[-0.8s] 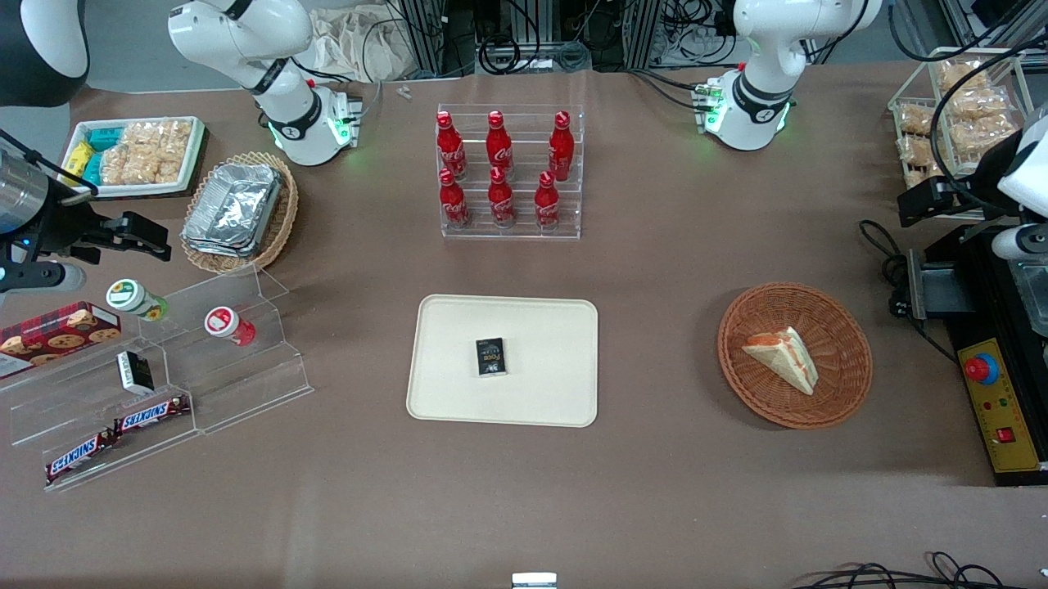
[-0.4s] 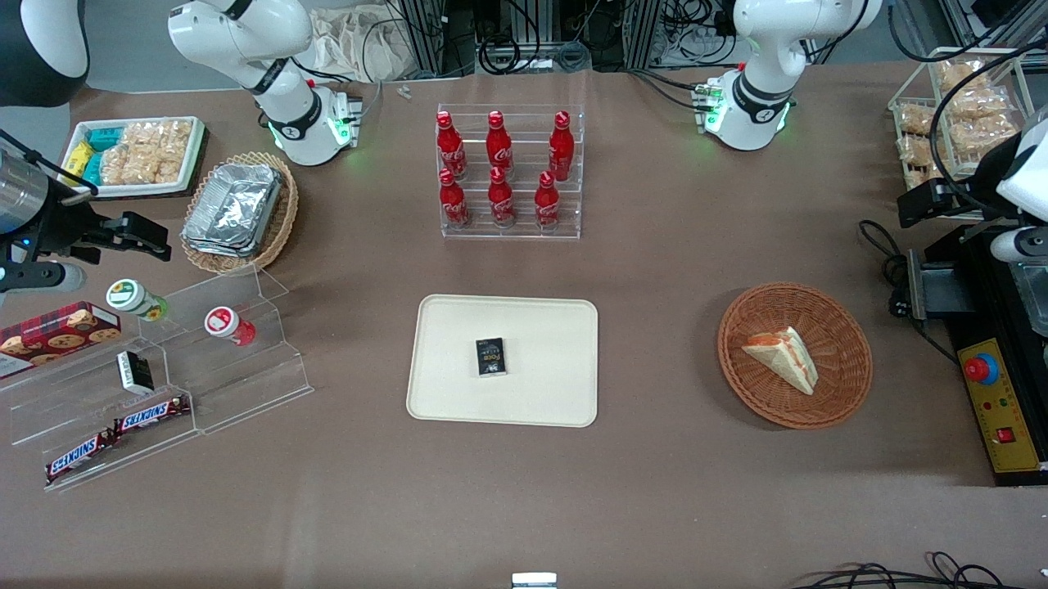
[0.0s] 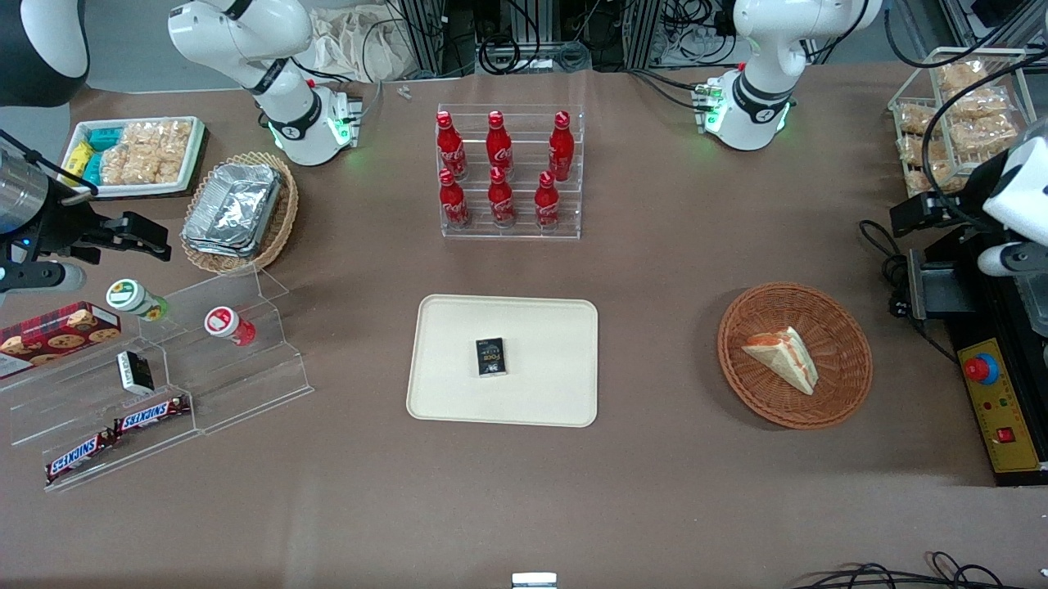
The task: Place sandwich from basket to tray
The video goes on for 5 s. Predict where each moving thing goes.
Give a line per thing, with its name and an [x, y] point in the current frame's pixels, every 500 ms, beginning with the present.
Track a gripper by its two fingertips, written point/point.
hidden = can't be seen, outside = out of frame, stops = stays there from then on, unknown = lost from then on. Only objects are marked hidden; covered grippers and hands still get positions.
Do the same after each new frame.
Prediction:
triangular sandwich: [784, 357] [784, 357] [784, 357] [784, 357] [784, 357] [784, 357] [799, 330] [813, 297] [716, 301] [617, 327] [571, 348]
gripper: [897, 240]/[968, 233] [876, 255]/[944, 249] [813, 284]/[868, 276] [793, 329]/[832, 304] [787, 366]/[814, 335] [781, 363]/[802, 337] [799, 330]/[805, 323] [830, 284]/[837, 278] [712, 274]/[722, 273] [602, 303]/[611, 304] [572, 331]/[579, 333]

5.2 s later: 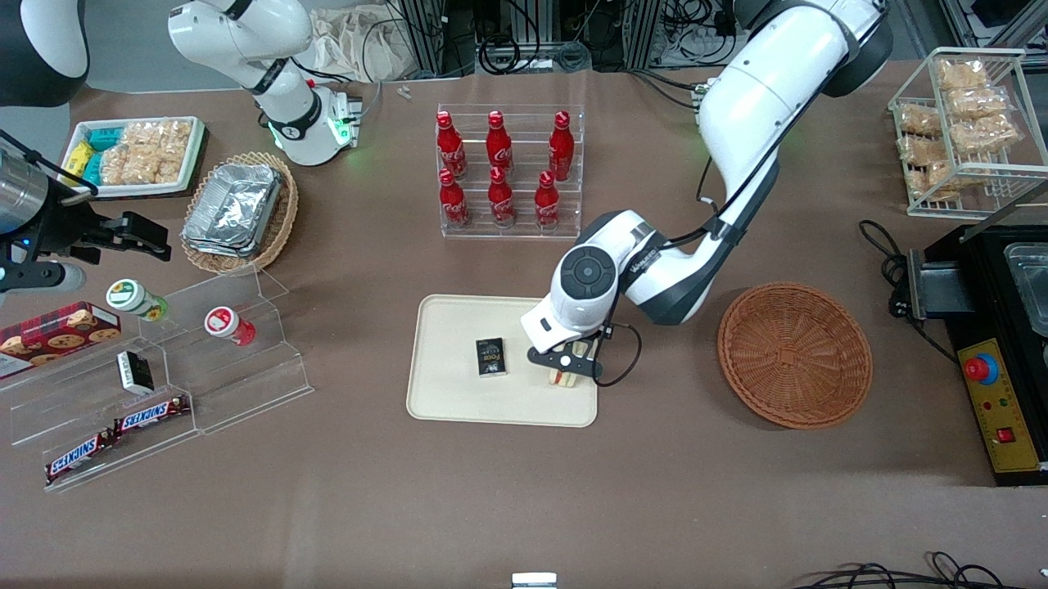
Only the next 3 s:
gripper: [568, 337]/[575, 339] [563, 337]/[586, 342] [606, 322]/[658, 330] [748, 300]/[814, 299] [814, 267]/[887, 264] [872, 240]/[949, 235] [917, 220]/[996, 217]

